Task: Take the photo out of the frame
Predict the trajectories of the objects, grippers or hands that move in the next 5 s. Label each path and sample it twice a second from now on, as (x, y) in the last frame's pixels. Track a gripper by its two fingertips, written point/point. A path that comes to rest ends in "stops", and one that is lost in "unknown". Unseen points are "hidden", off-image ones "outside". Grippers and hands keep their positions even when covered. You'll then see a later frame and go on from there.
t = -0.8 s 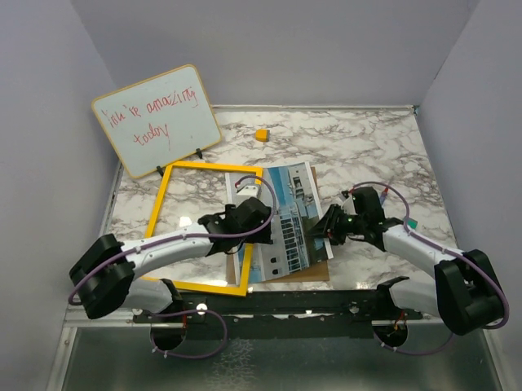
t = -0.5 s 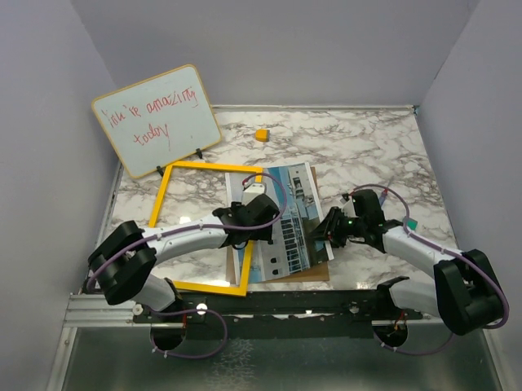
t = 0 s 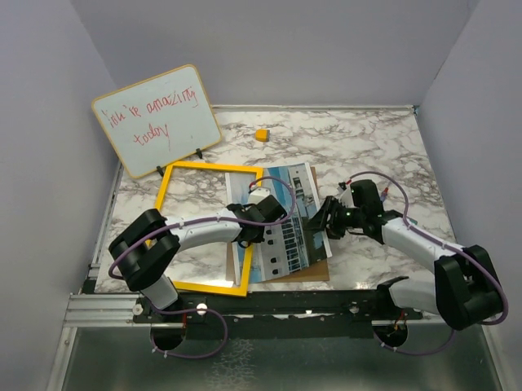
photo of white building: (277, 222) (278, 221) (281, 220) (289, 217) (296, 213) (315, 196) (324, 174) (315, 182) (301, 193) (287, 175) (284, 190)
robot's left gripper: (249, 235)/(253, 235) (250, 231)/(254, 232) (249, 225)/(254, 226) (249, 225)/(254, 225) (249, 224)/(254, 225) (249, 223)/(254, 223) (235, 213)/(264, 212) (211, 217)/(236, 209) (221, 221)/(234, 208) (212, 211)/(227, 198) (208, 219)/(225, 206)
robot's right gripper: (305, 228)/(312, 233) (304, 233)/(304, 233) (305, 228)/(305, 228) (306, 222)/(306, 222) (311, 213)/(311, 213) (326, 191)/(326, 191) (340, 186)/(340, 186) (333, 183)/(333, 183) (306, 187)/(306, 187) (297, 184)/(297, 184) (319, 244)/(319, 244)

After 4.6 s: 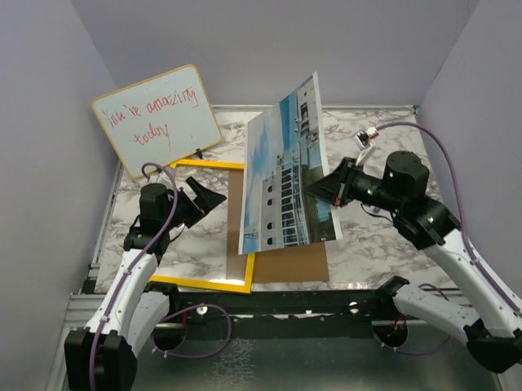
photo of white building: (285, 173) (284, 193) (283, 213) (283, 230) (282, 229) (280, 229) (273, 226) (266, 223) (263, 224) stops
robot's left gripper: (209, 209)/(225, 197) (209, 220)/(226, 207) (224, 231)/(245, 224) (228, 235)/(249, 228) (238, 233)/(250, 228) (244, 231)/(251, 228) (242, 226)/(242, 226) (234, 222)/(234, 222) (215, 225)/(230, 223) (199, 212)/(227, 208) (183, 207)/(212, 203)
robot's right gripper: (304, 188)/(305, 188) (317, 242)/(318, 242) (311, 243)/(317, 247) (312, 248)/(329, 255) (312, 248)/(328, 255) (309, 250)/(325, 257) (305, 251)/(321, 259) (304, 246)/(320, 254) (304, 246)/(320, 254) (301, 235)/(320, 243) (282, 206)/(307, 203)

